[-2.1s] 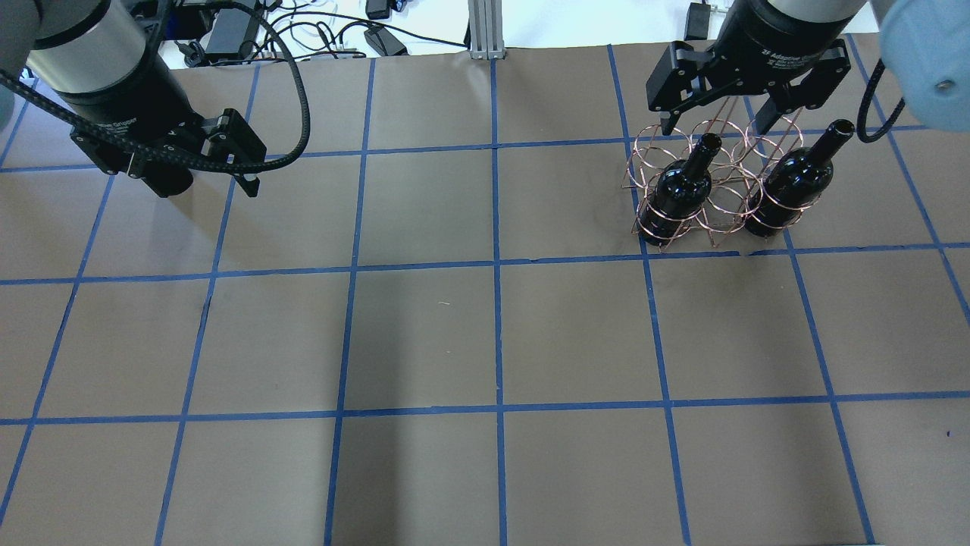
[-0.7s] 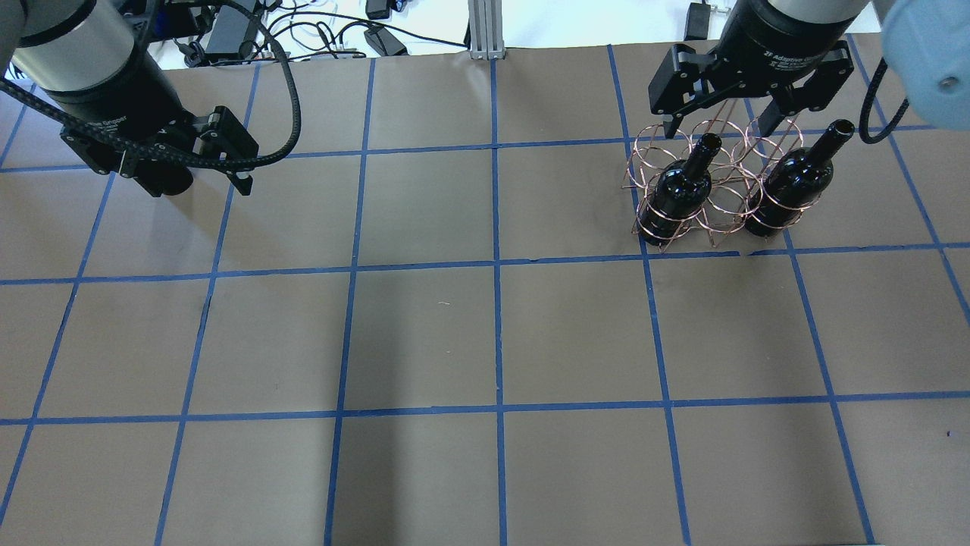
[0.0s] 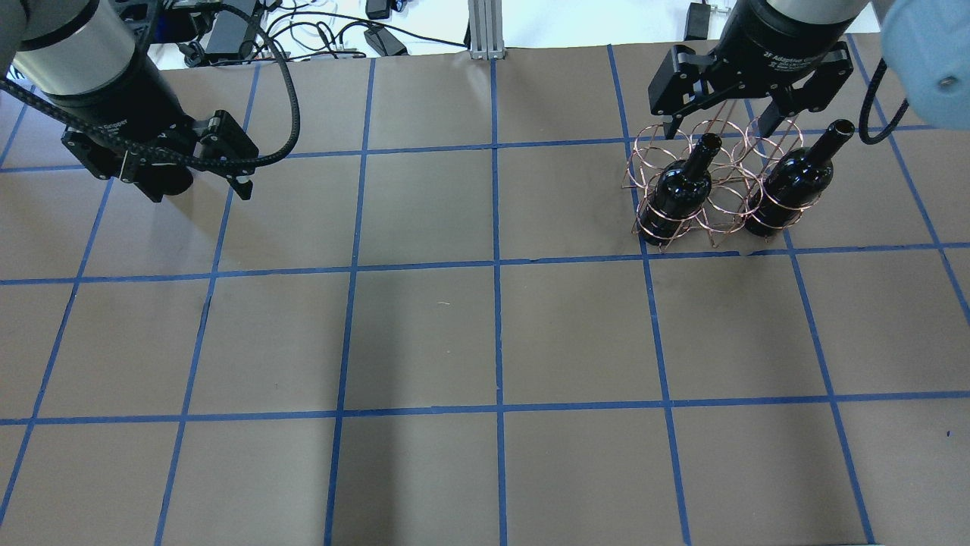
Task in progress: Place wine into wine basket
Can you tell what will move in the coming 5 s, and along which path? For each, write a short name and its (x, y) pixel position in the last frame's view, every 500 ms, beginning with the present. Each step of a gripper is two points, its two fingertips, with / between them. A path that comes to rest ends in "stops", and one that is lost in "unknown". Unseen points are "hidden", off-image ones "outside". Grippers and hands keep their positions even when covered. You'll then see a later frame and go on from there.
robot's left gripper: (165, 195)/(245, 193) (144, 175)/(224, 172) (61, 125)/(140, 121) (11, 98)/(81, 95) (12, 90)/(75, 90) (30, 92)/(88, 93) (51, 94)/(105, 95) (67, 98)/(119, 97) (70, 98)/(122, 98) (73, 99)/(122, 98) (80, 101)/(122, 100)

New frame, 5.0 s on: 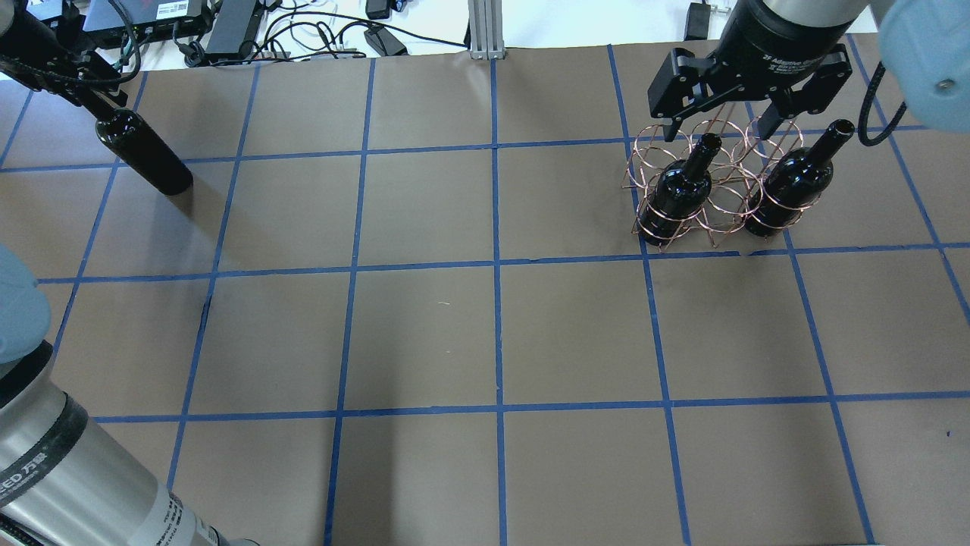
dark wine bottle: (138, 146) (138, 144) (142, 138) (179, 131) (257, 136) (314, 163) (366, 201) (391, 227) (397, 240) stops
robot's left gripper: (79, 100)/(122, 100) (94, 104)/(112, 104) (99, 94)/(118, 94) (154, 82)/(174, 81) (214, 87)/(235, 84) (284, 113)/(306, 110) (343, 158)/(366, 155) (365, 184)/(387, 182) (370, 200)/(392, 199) stops

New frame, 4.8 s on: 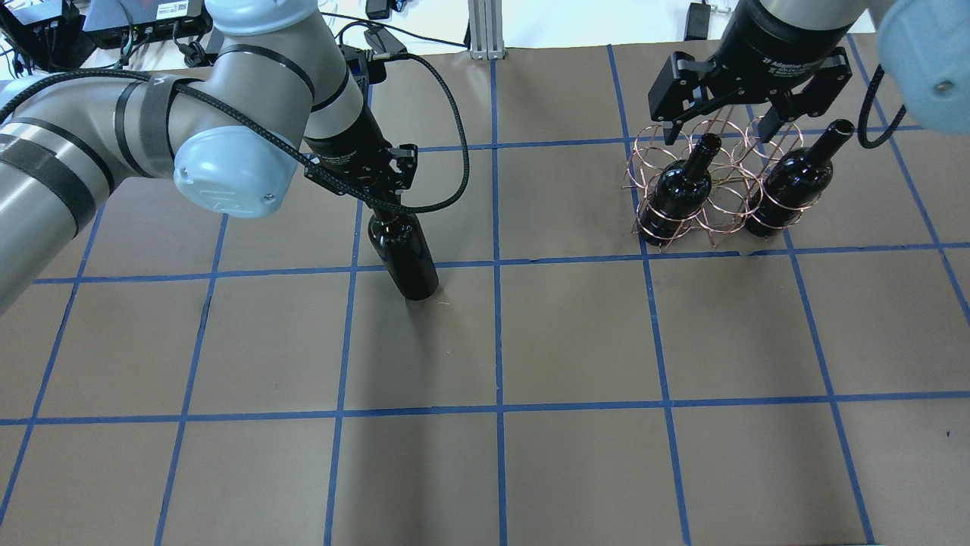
dark wine bottle: (400, 246) (404, 243) (407, 243) (411, 247) (416, 257) stops
robot's left gripper: (374, 203)/(396, 201) (377, 200)/(399, 198) (379, 201)/(401, 199) (385, 205)/(407, 203) (378, 205)/(415, 203) (347, 178)/(413, 173) (262, 117)/(336, 104) (133, 105)/(211, 87) (84, 116)/(162, 97) (72, 146)/(152, 128) (65, 162)/(145, 146)
robot's right gripper: (671, 136)/(758, 135) (671, 136)/(758, 135) (671, 136)/(758, 135) (671, 137)/(758, 136) (671, 137)/(758, 136) (670, 137)/(757, 136) (670, 137)/(757, 136) (653, 146)/(736, 143) (545, 152)/(623, 149) (447, 164)/(521, 170) (387, 193)/(457, 201)

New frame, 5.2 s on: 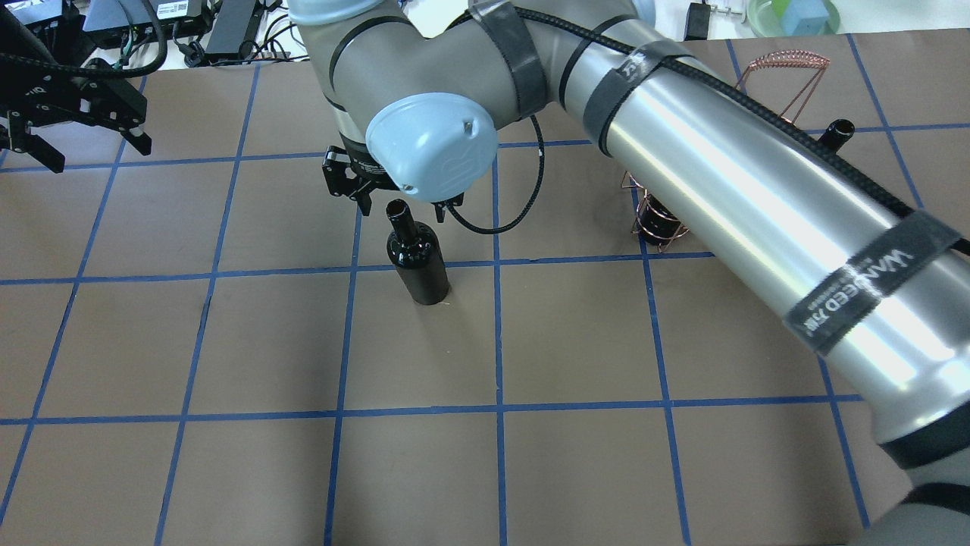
dark wine bottle: (417, 256) (417, 256) (417, 256) (416, 257) (413, 257) (485, 240) (609, 211) (732, 181) (792, 152) (790, 130) (777, 127)
robot's left gripper: (66, 166)/(146, 150) (67, 177)/(147, 161) (74, 182)/(153, 165) (76, 182)/(155, 165) (78, 182)/(157, 165) (79, 181)/(158, 164) (79, 181)/(157, 164) (83, 180)/(162, 163) (143, 176)/(225, 162) (186, 181)/(268, 169) (189, 185)/(271, 174)
robot's right gripper: (373, 209)/(440, 215) (381, 213)/(445, 215) (391, 223)/(440, 225) (396, 224)/(434, 226) (402, 222)/(425, 224) (404, 203)/(427, 205) (515, 142)/(543, 144) (729, 119)/(760, 116) (828, 92)/(859, 88) (812, 67)/(841, 65) (796, 69)/(823, 66)

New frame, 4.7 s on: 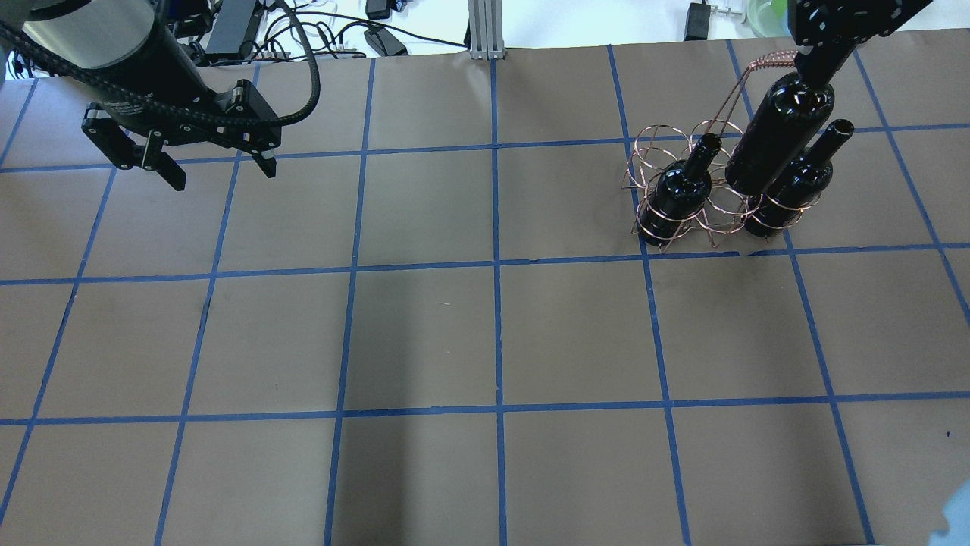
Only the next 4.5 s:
dark wine bottle: (784, 124) (774, 128) (764, 141) (755, 155) (745, 169) (738, 179) stops
robot's right gripper: (806, 65)/(834, 63) (794, 72)/(821, 69) (784, 82)/(810, 79) (773, 100)/(798, 97) (755, 123)/(778, 120) (750, 125)/(774, 121) (755, 100)/(820, 90) (773, 104)/(860, 101) (686, 137)/(774, 141) (675, 132)/(762, 129)

